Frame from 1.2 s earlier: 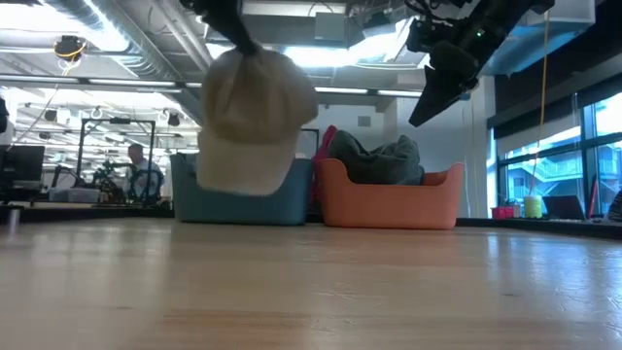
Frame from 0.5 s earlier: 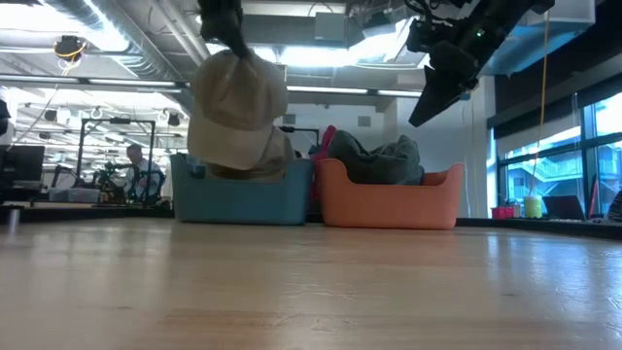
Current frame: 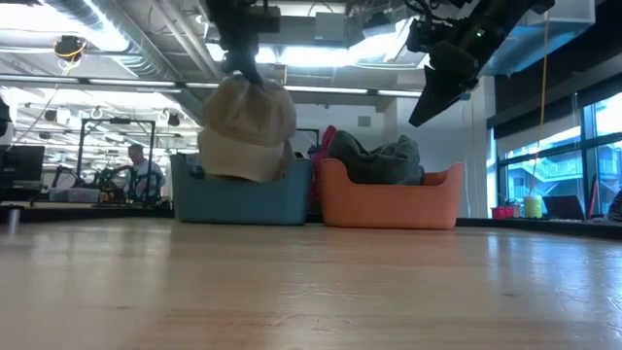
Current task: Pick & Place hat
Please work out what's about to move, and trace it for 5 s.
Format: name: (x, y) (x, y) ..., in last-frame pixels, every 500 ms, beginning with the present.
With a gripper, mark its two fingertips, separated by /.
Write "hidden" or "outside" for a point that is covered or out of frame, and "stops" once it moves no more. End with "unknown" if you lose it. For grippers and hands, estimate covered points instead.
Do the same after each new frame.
tan baseball cap: (247, 128) (249, 137) (251, 142) (254, 147) (254, 151) (249, 154) (243, 157) (240, 160) (242, 156) (244, 150) (244, 150)
robot's left gripper: (256, 80)/(256, 81) (256, 95)/(256, 95) (268, 101)/(268, 102) (267, 115)/(267, 115) (253, 130)/(253, 130) (238, 133)/(238, 133) (234, 148)/(235, 148) (234, 170)/(234, 171) (240, 144)/(240, 147) (234, 103)/(237, 108) (236, 79)/(240, 79)
robot's right gripper: (410, 123)/(413, 125) (411, 123)/(414, 125) (411, 124)/(414, 125) (411, 124)/(414, 125) (417, 127)/(420, 129) (417, 128)/(420, 129) (417, 128)/(420, 130) (417, 128)/(420, 130) (417, 128)/(420, 130) (418, 128)/(421, 130) (432, 115)/(430, 118)

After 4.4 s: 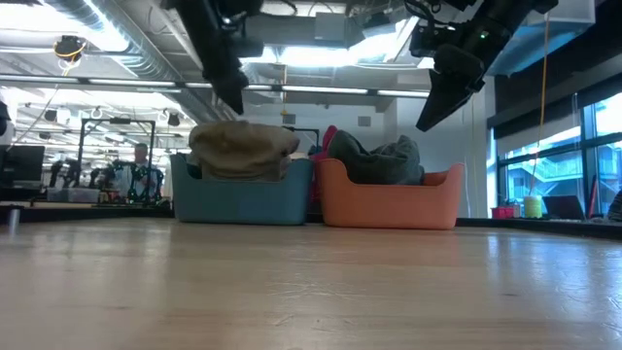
robot's left gripper: (238, 108)/(240, 113) (232, 90)/(236, 92) (230, 67)/(232, 63) (200, 89)/(199, 84) (182, 124)/(184, 120) (178, 131)/(180, 128) (177, 122)/(177, 117) (176, 109)/(174, 102) stops
robot's right gripper: (418, 128)/(421, 130) (429, 127)/(429, 129) (456, 75)/(446, 89) (490, 69)/(478, 83) (506, 49)/(493, 64) (502, 65)/(492, 79) (491, 90)/(482, 101) (490, 89)/(481, 98) (490, 91)/(481, 98) (489, 81)/(480, 95) (490, 82)/(481, 94)

